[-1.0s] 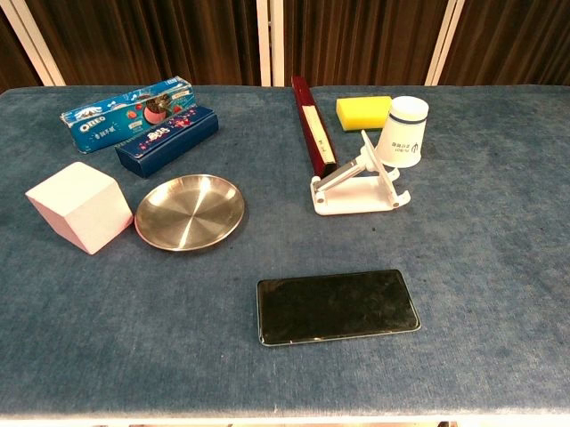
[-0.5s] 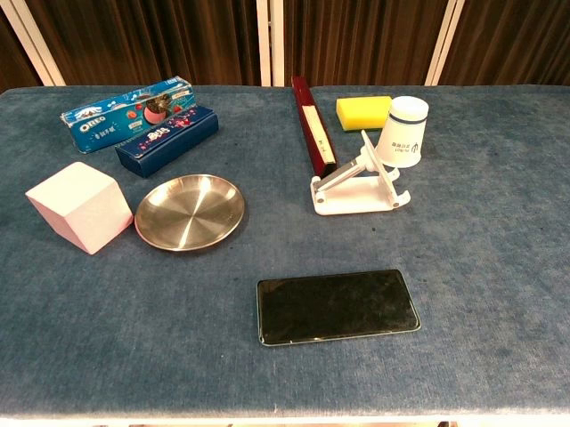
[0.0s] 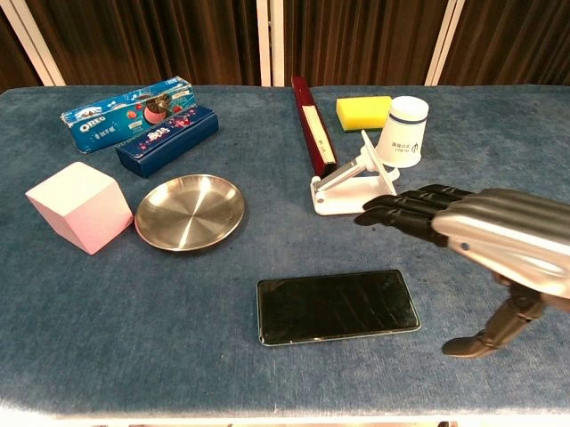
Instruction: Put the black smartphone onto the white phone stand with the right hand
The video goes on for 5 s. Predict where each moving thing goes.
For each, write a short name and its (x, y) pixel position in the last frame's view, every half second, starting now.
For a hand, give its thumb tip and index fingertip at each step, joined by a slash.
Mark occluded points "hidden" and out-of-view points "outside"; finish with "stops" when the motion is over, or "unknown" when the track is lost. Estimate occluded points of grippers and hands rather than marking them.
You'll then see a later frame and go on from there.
black smartphone: (336, 307) (336, 307) (336, 306) (334, 301) (321, 293) (311, 270) (327, 223) (377, 114) (408, 72) (369, 104) (362, 109)
right robot hand: (446, 349)/(358, 221) (364, 350)/(297, 247) (323, 348)/(274, 265) (312, 342)/(270, 272) (297, 330)/(258, 260) (293, 307)/(249, 233) (317, 261)/(264, 178) (369, 144)/(327, 44) (405, 80)/(382, 9) (362, 115)/(336, 44) (354, 123)/(329, 53)

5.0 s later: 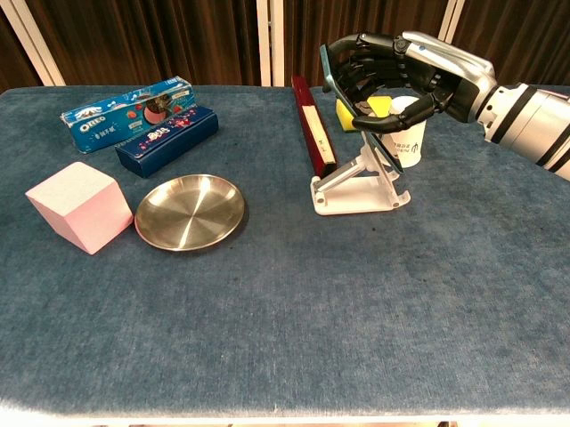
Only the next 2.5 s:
black smartphone: (362, 109) (373, 118) (371, 125) (370, 133) (374, 142) (374, 142)
right robot hand: (354, 123)/(329, 53) (364, 127)/(342, 61) (363, 134)/(346, 66) (364, 143)/(343, 73) (376, 148)/(350, 67) (407, 141)/(380, 30)

